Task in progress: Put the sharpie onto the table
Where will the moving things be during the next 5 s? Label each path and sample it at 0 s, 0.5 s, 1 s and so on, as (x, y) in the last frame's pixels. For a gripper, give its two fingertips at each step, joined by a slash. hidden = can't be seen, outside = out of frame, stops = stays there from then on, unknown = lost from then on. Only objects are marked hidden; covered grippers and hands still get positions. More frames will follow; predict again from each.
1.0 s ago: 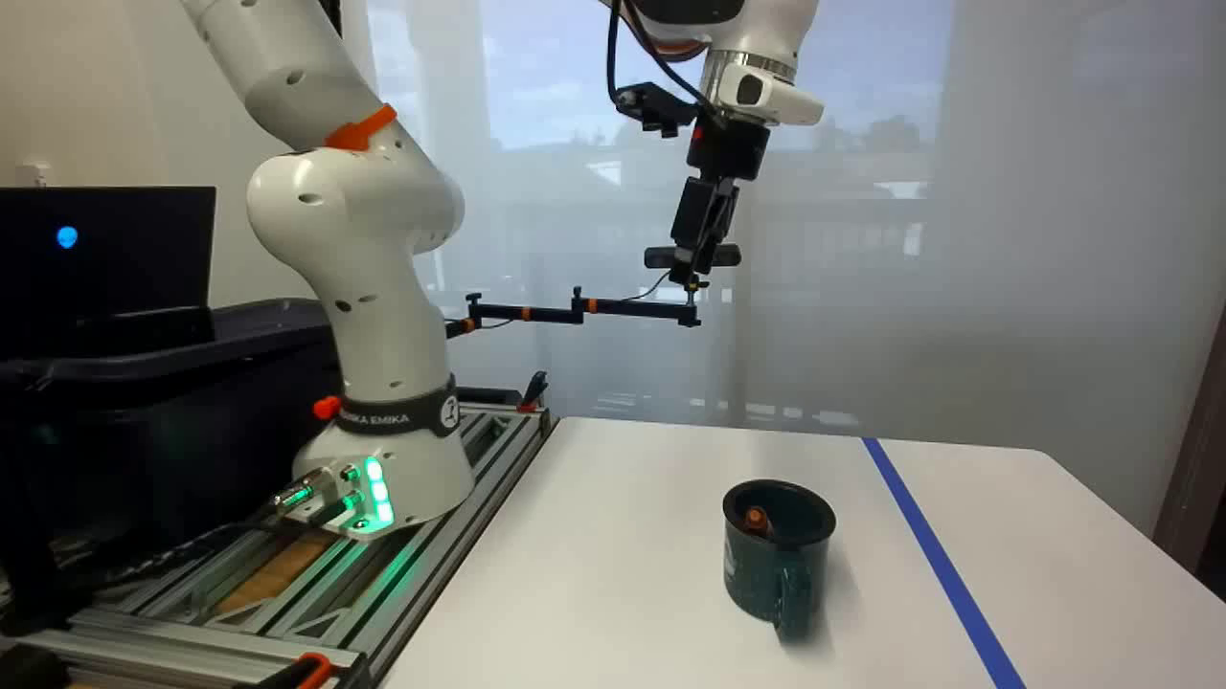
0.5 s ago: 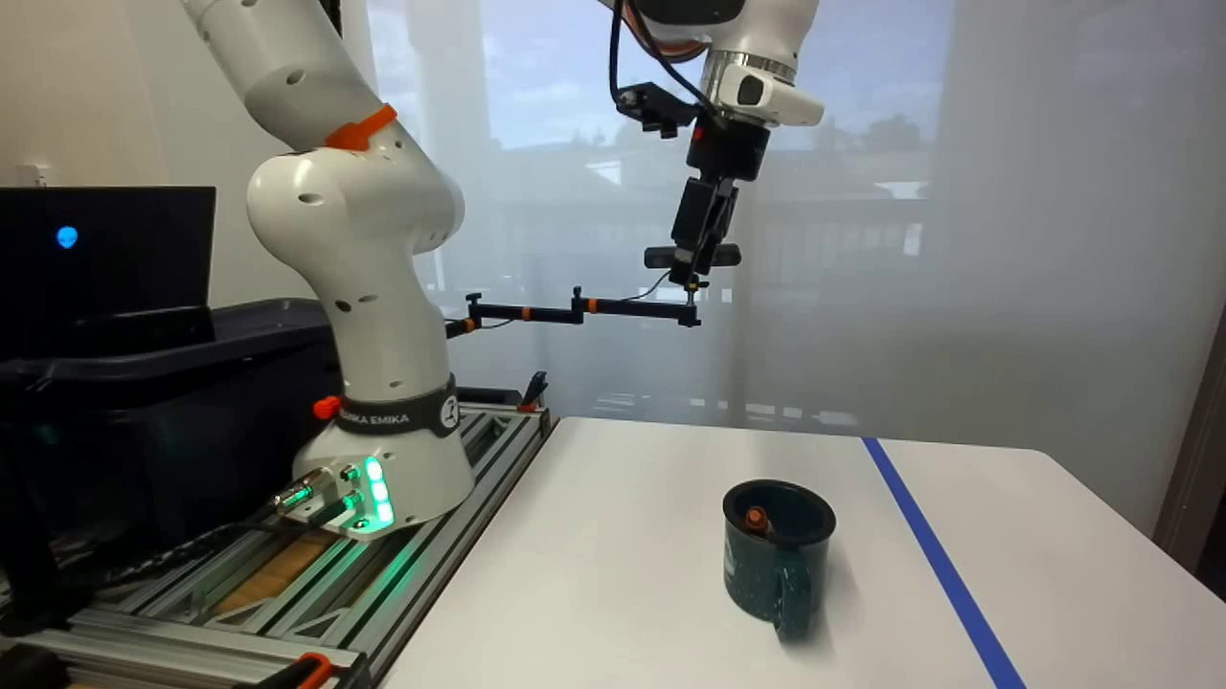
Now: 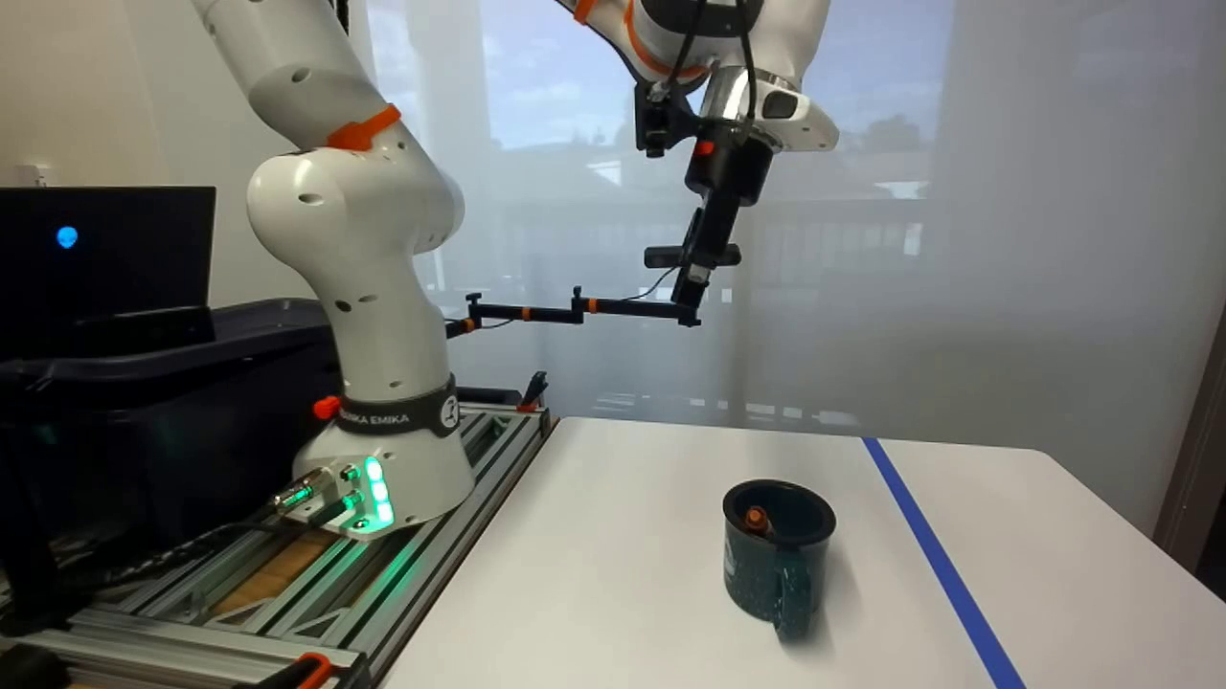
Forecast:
marker with orange cap: (778, 542) (778, 542) (778, 542) (778, 542) (778, 542) (778, 542) (778, 542) (777, 541) (776, 539) (775, 530) (780, 487)
gripper: (687, 307)/(679, 305) (766, 377)/(719, 375) (789, 414)/(734, 407) (787, 423)/(728, 414) (806, 432)/(732, 422) (810, 461)/(730, 446) (785, 494)/(732, 479) (781, 504)/(739, 491) (771, 517)/(740, 505) (765, 521)/(749, 516) (760, 464)/(744, 461)

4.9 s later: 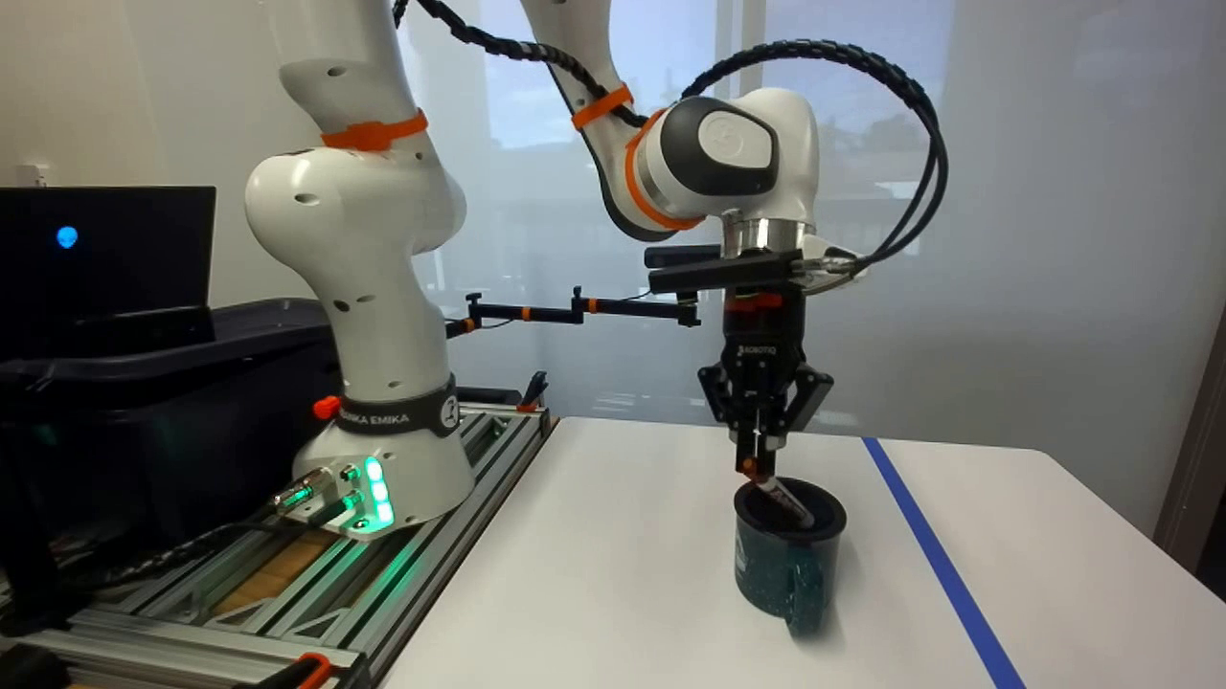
marker with orange cap: (778, 494) (792, 440) (806, 386) (819, 445) (808, 485) (794, 509) (796, 519) (824, 536) (841, 557) (858, 575) (890, 586)
dark green mug: (789, 553) (789, 553) (789, 553) (789, 553) (784, 563) (776, 588) (772, 605) stops
gripper: (764, 474)/(749, 471) (764, 369)/(748, 372) (790, 356)/(775, 359) (817, 441)/(801, 441) (806, 490)/(790, 488) (794, 514)/(776, 510) (794, 536)/(775, 532) (830, 546)/(811, 542) (842, 582)/(823, 577) (894, 579)/(825, 565) (900, 485)/(808, 458)

